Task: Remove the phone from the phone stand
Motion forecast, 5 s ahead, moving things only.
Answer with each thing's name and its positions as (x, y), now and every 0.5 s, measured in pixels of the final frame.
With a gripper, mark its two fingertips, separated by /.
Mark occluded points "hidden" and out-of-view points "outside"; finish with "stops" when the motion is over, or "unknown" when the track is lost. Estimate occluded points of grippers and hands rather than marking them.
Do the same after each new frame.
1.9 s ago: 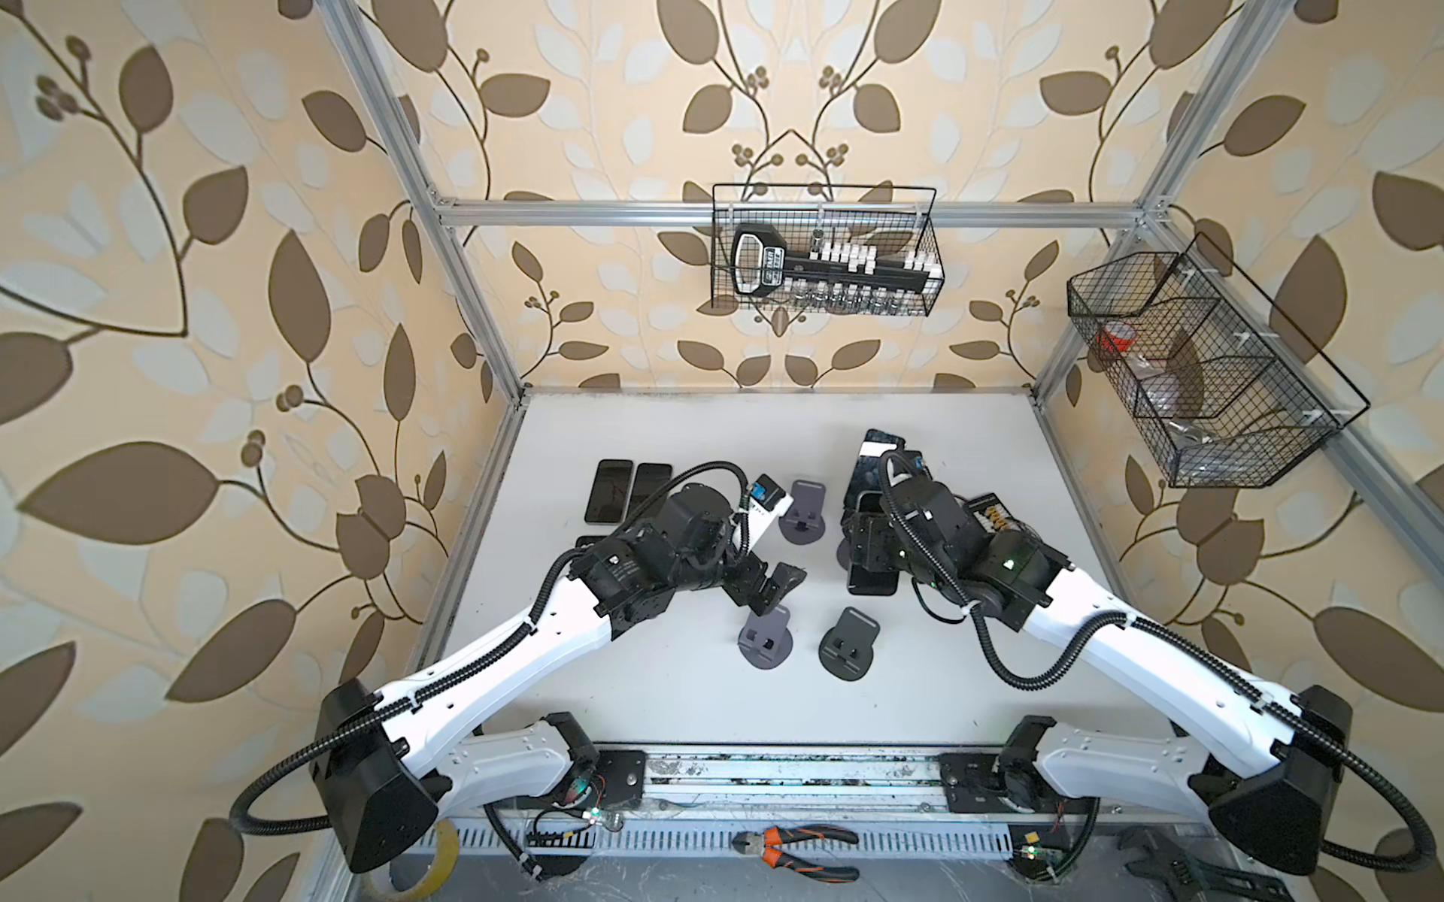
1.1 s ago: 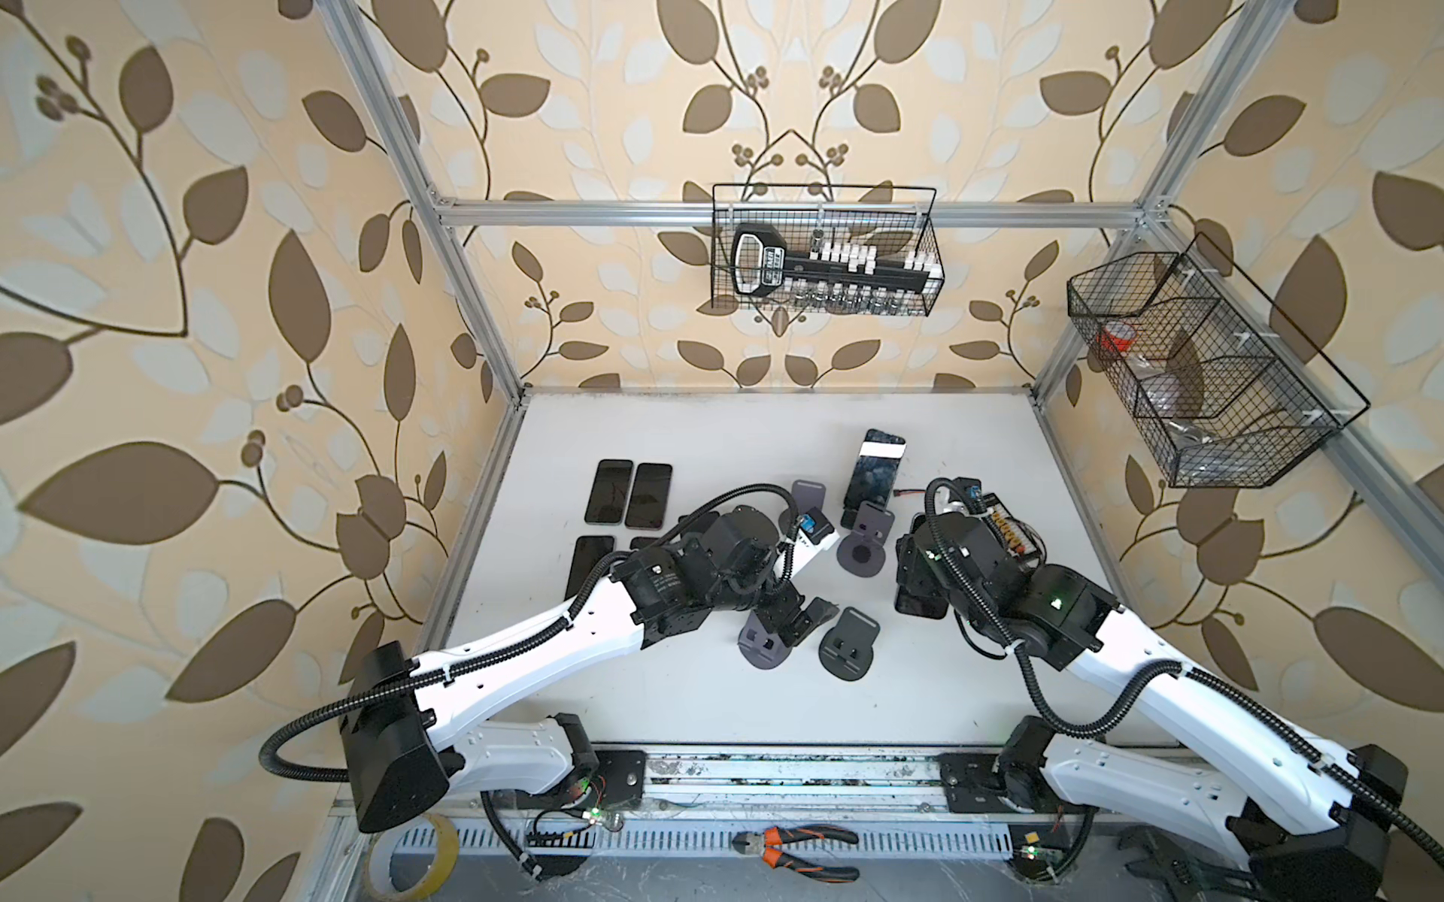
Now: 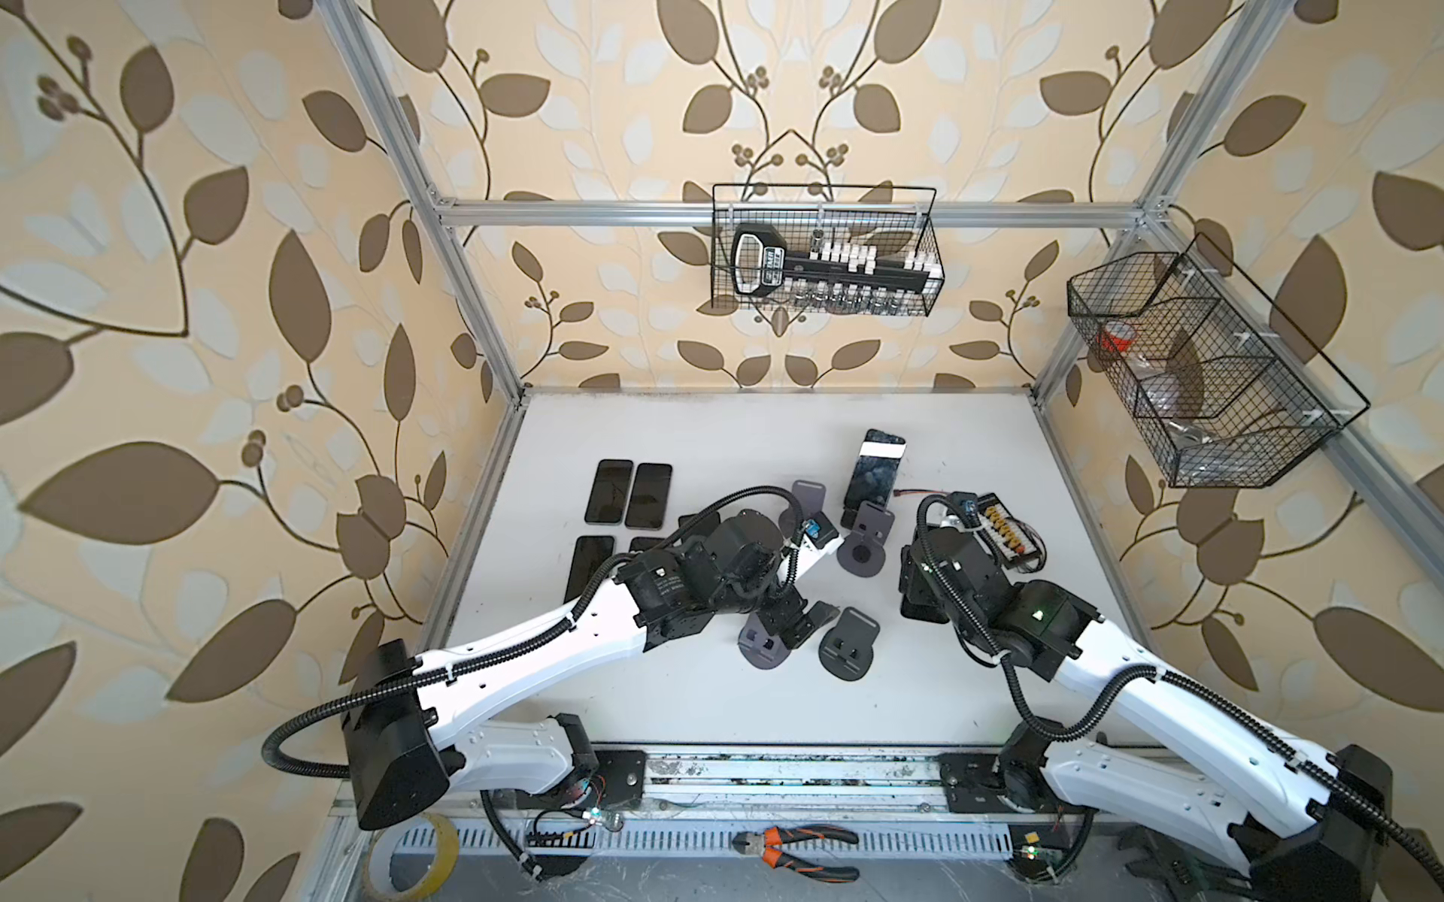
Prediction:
black smartphone: (925, 573) (929, 580) (926, 583) (921, 584) (913, 595) (906, 607) stops
robot's left gripper: (797, 557)/(835, 613) (794, 555)/(833, 611) (788, 557)/(826, 613) (783, 553)/(822, 610) (772, 559)/(812, 615) stops
robot's right gripper: (906, 553)/(953, 558) (911, 559)/(956, 567) (903, 561)/(946, 567) (898, 566)/(939, 570) (885, 583)/(925, 587) stops

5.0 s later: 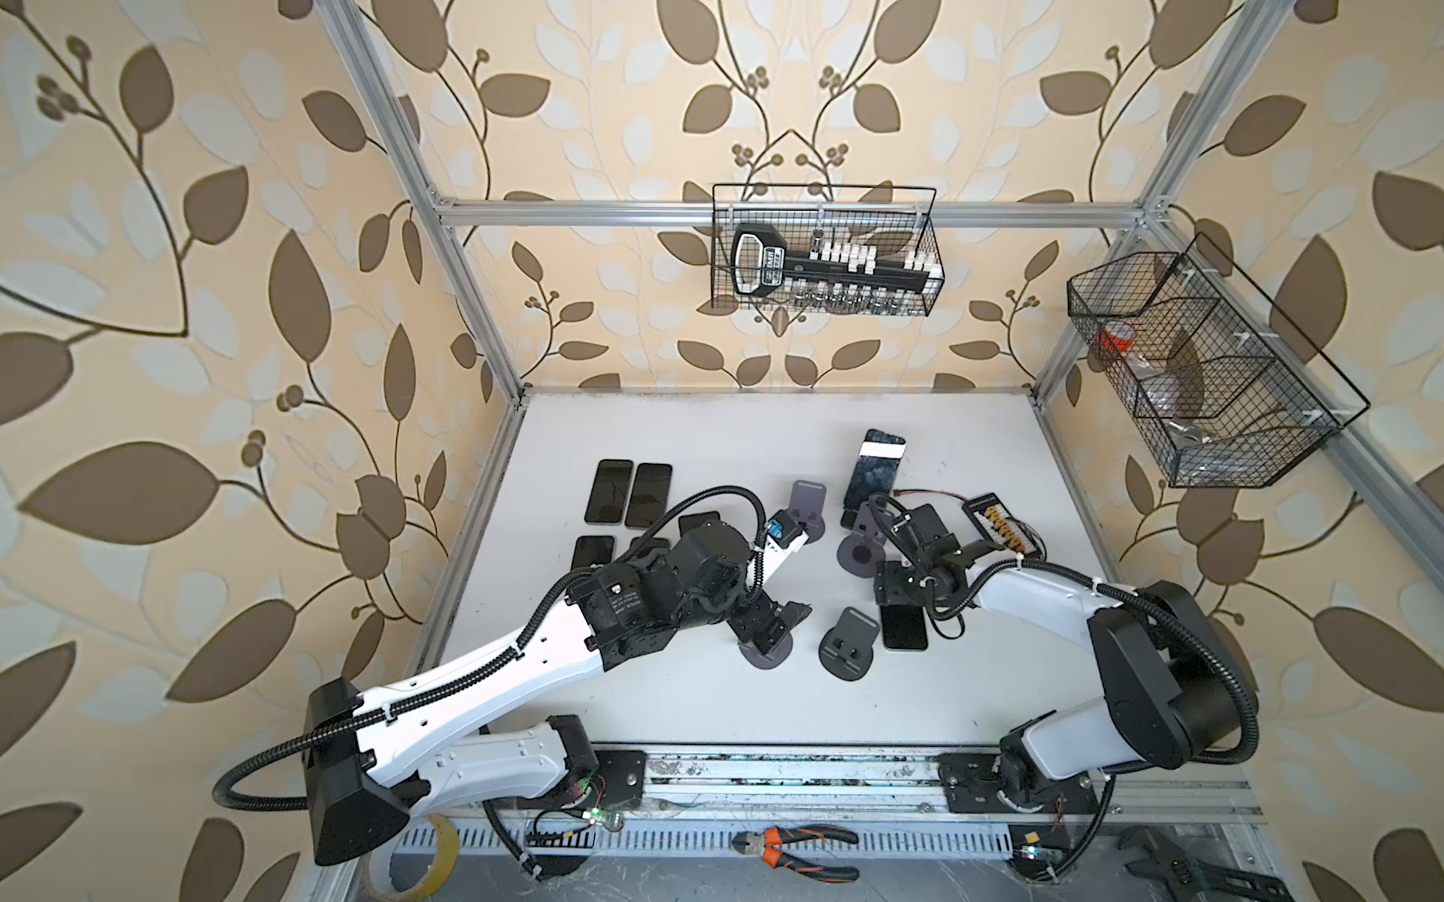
robot's left gripper: (763, 559)/(807, 612) (760, 563)/(803, 616) (758, 565)/(801, 618) (757, 566)/(801, 619) (755, 563)/(798, 617) (748, 563)/(791, 617) (743, 554)/(786, 608) (746, 531)/(788, 587) (751, 526)/(791, 583) (743, 515)/(786, 567) (752, 524)/(793, 574)
robot's right gripper: (877, 589)/(920, 590) (879, 592)/(920, 595) (878, 596)/(919, 599) (873, 600)/(923, 604) (882, 601)/(938, 606) (895, 596)/(952, 605) (903, 569)/(961, 579) (907, 513)/(968, 522) (895, 487)/(954, 495) (890, 462)/(947, 475) (874, 455)/(931, 472)

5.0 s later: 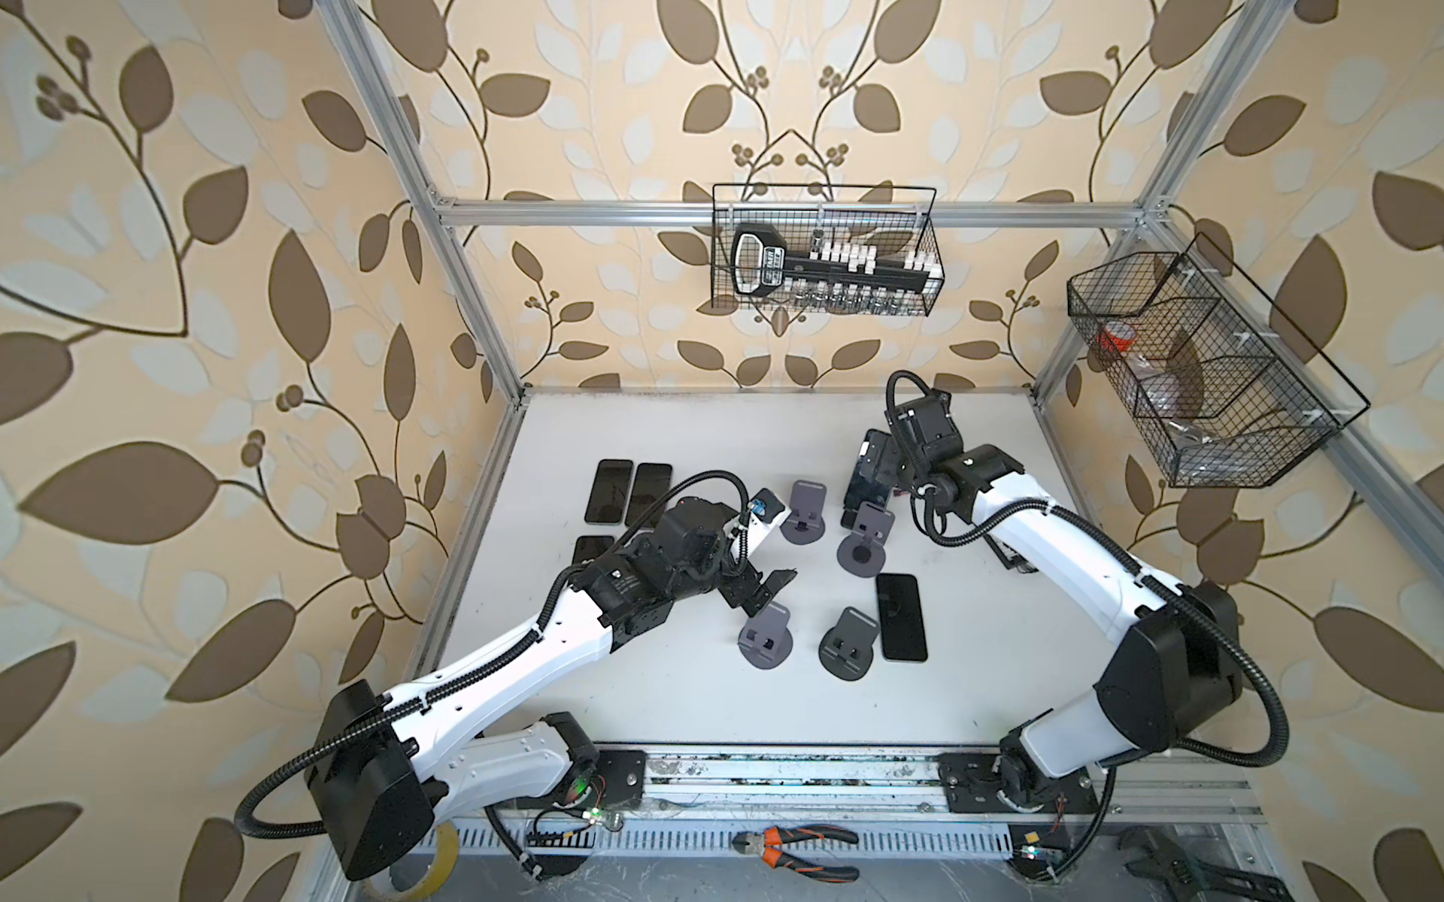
robot's right gripper: (874, 455)/(931, 472) (862, 452)/(916, 471) (855, 449)/(905, 466) (855, 447)/(903, 462) (856, 447)/(902, 460) (860, 447)/(901, 459) (860, 447)/(899, 458) (860, 447)/(898, 457) (858, 444)/(897, 454) (859, 438)/(898, 448) (861, 428)/(900, 438)

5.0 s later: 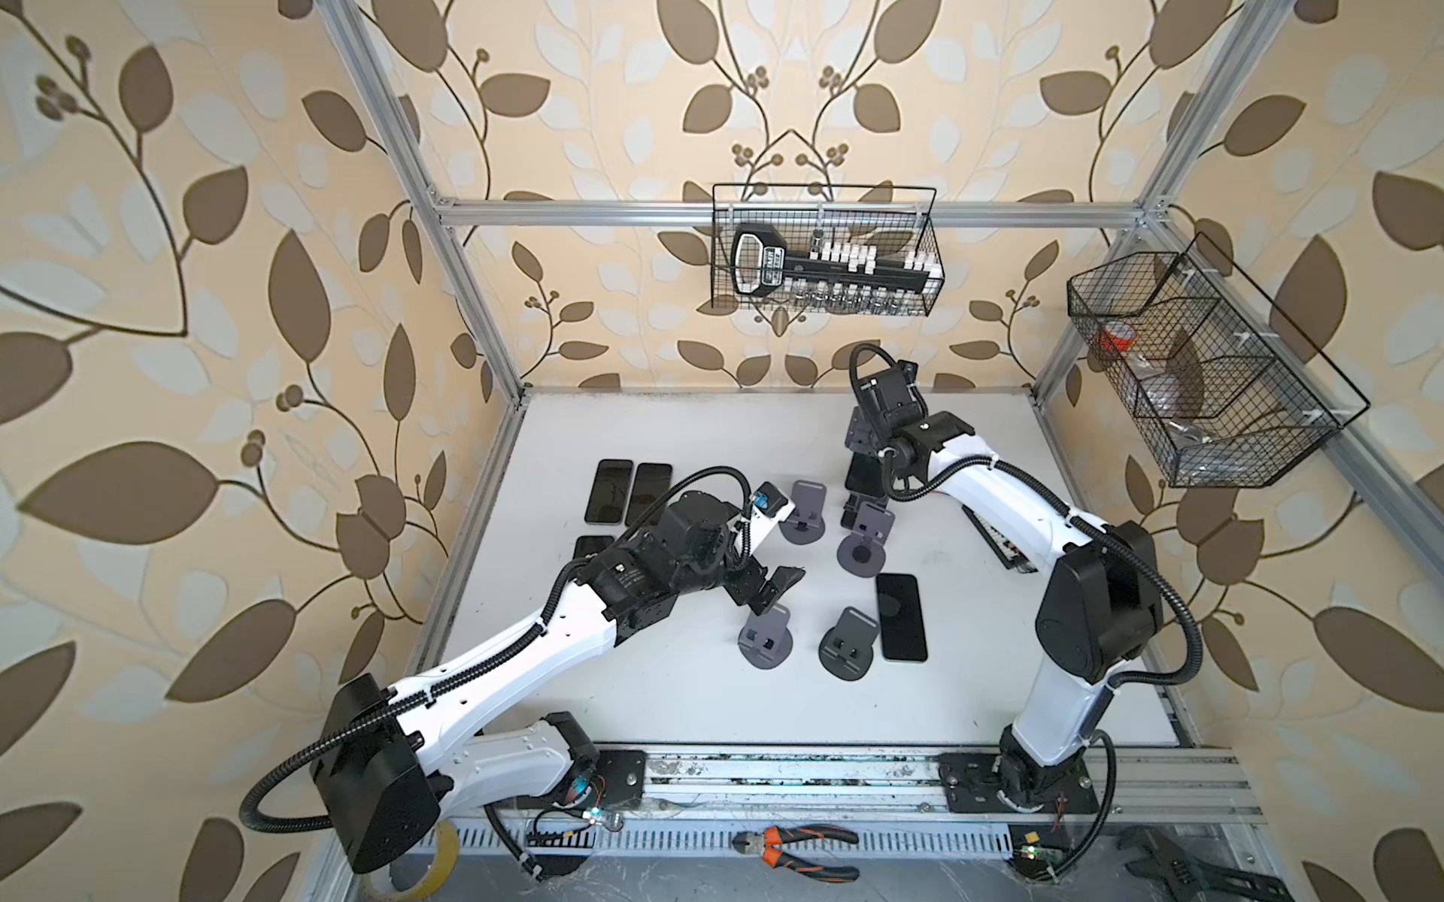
glossy dark smartphone: (873, 456) (886, 467) (899, 479) (923, 511) (954, 559) (950, 592) (946, 613) stops
robot's left gripper: (760, 525)/(801, 574) (758, 521)/(800, 568) (764, 512)/(807, 558) (770, 518)/(815, 560) (801, 536)/(843, 578) (817, 543)/(859, 586) stops
robot's right gripper: (861, 426)/(901, 437) (872, 419)/(914, 430) (882, 445)/(925, 454) (898, 484)/(944, 488) (931, 534)/(979, 535) (926, 566)/(971, 569) (925, 588)/(969, 594) stops

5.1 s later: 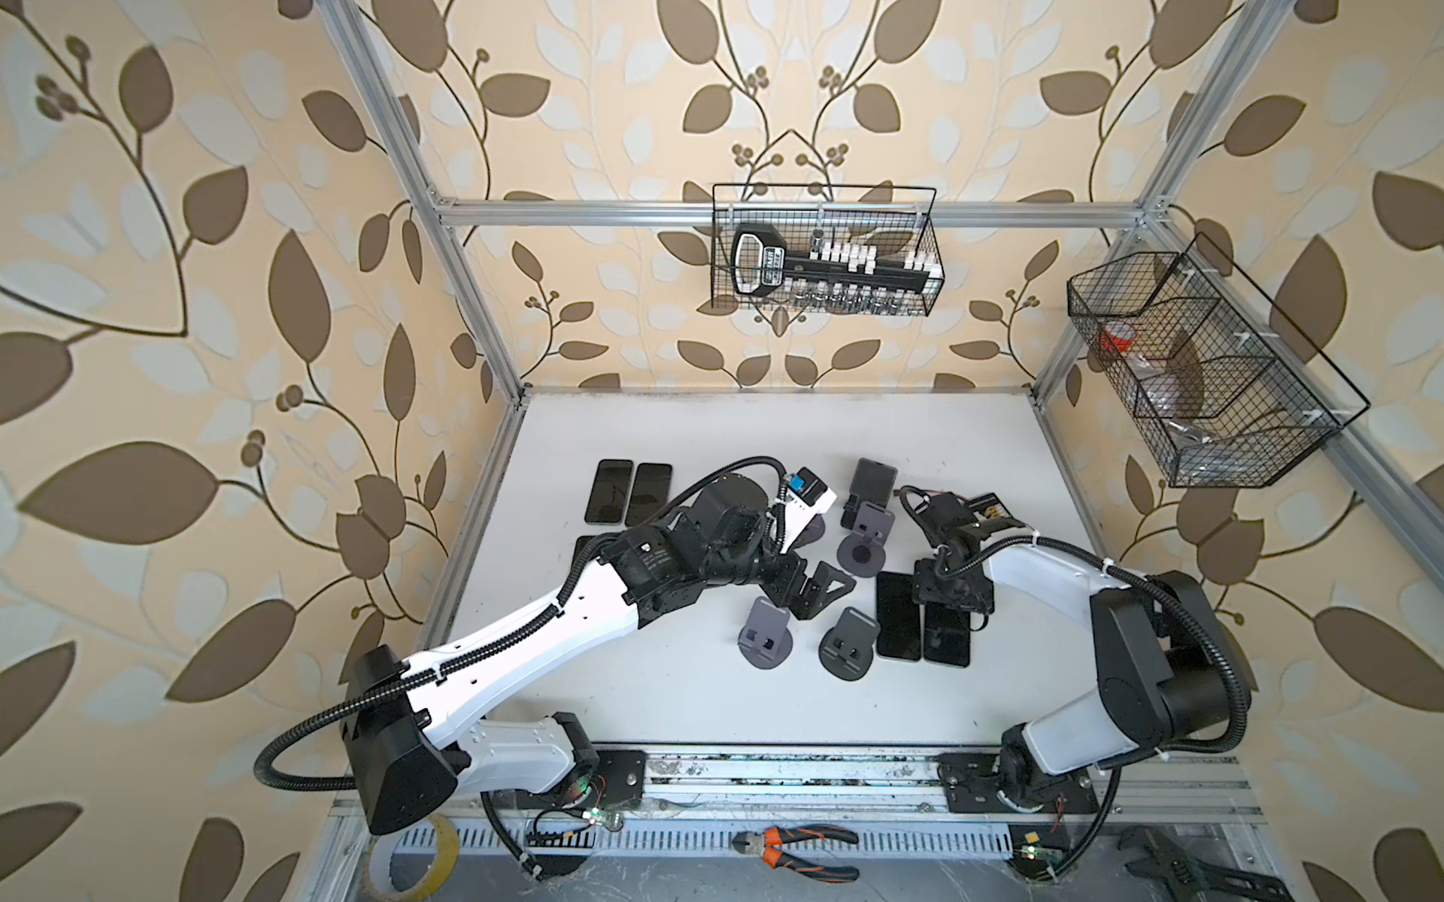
robot's left gripper: (810, 542)/(853, 585) (808, 541)/(852, 584) (808, 540)/(852, 583) (801, 533)/(846, 577) (799, 532)/(845, 576) (798, 535)/(844, 578) (794, 541)/(839, 584) (778, 534)/(826, 577) (749, 515)/(801, 558) (722, 498)/(778, 541) (683, 478)/(742, 510)
robot's right gripper: (925, 597)/(969, 604) (923, 593)/(970, 601) (930, 578)/(976, 588) (981, 575)/(1013, 592) (967, 591)/(994, 611) (955, 590)/(980, 610) (945, 587)/(969, 608) (942, 584)/(965, 605) (951, 551)/(975, 572) (966, 517)/(990, 538) (969, 488)/(993, 507)

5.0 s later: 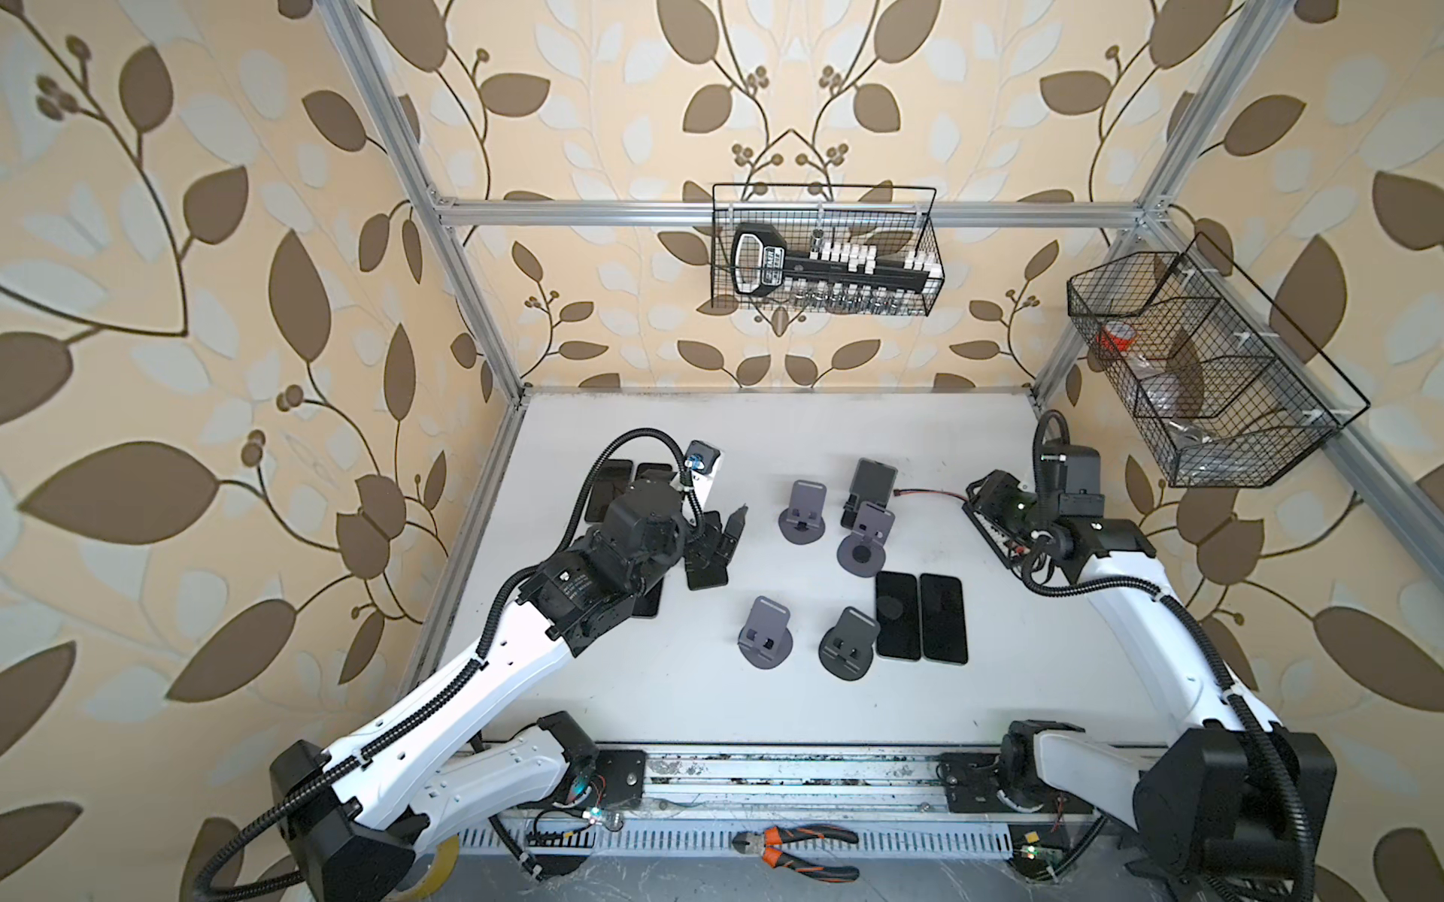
robot's left gripper: (683, 478)/(742, 510) (622, 458)/(685, 474) (580, 460)/(641, 459) (577, 482)/(633, 474) (573, 511)/(628, 501) (571, 517)/(627, 507) (577, 522)/(634, 514) (583, 535)/(639, 530) (585, 531)/(641, 529) (583, 524)/(639, 521) (572, 533)/(626, 526)
robot's right gripper: (969, 488)/(993, 507) (924, 460)/(956, 472) (905, 427)/(939, 432) (935, 454)/(968, 459) (973, 476)/(1002, 487) (980, 479)/(1010, 488) (974, 511)/(1005, 519) (969, 502)/(1003, 509) (957, 507)/(992, 511) (956, 511)/(1002, 517) (951, 508)/(1008, 516)

